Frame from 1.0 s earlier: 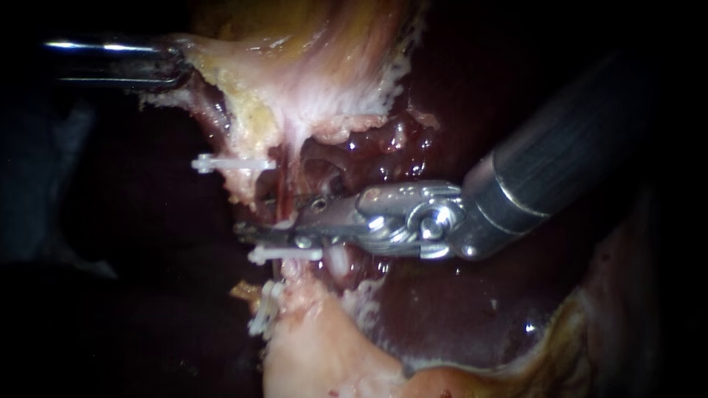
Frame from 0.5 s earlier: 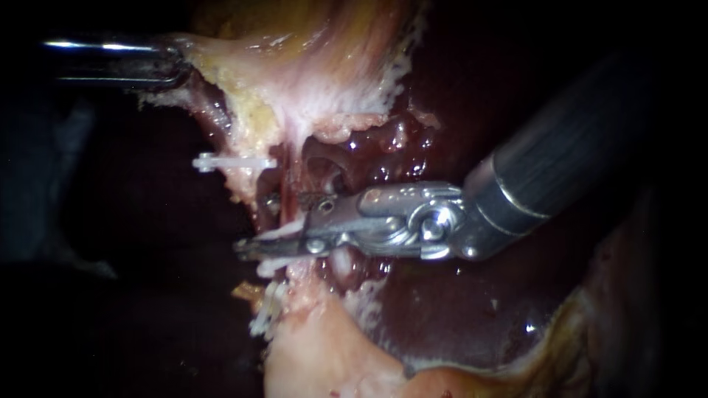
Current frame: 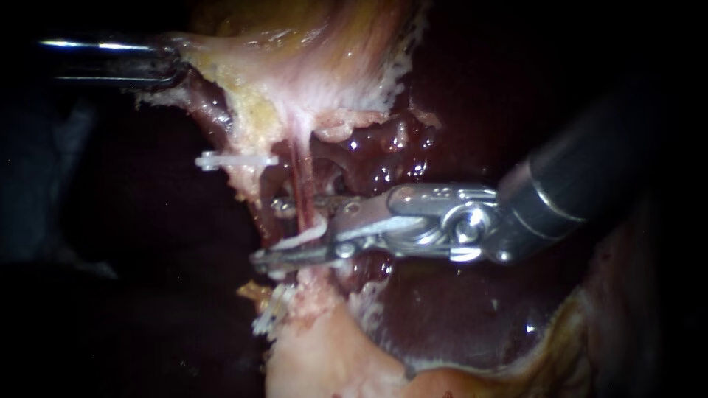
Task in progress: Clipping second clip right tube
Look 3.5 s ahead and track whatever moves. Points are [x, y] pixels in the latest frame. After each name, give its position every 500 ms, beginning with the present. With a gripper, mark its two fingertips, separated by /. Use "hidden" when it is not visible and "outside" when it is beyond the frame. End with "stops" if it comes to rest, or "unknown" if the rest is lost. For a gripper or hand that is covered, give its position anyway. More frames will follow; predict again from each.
white surgical clip: [294, 232] [290, 253] [285, 273] [270, 277] [277, 308] [272, 306] [265, 301] [265, 298]
white surgical clip: [297, 263] [289, 275] [281, 286] [271, 290] [277, 320] [273, 315] [274, 311] [274, 308]
thin red tube: [305, 202] [295, 207] [285, 212] [279, 214] [282, 230] stops
right gripper: [272, 206]/[252, 262] [258, 229]/[248, 289] [244, 253]/[244, 316] [228, 255]/[226, 317] [227, 290]/[229, 354] [223, 293]/[225, 343] [221, 297]/[222, 315] [220, 295]/[221, 313]

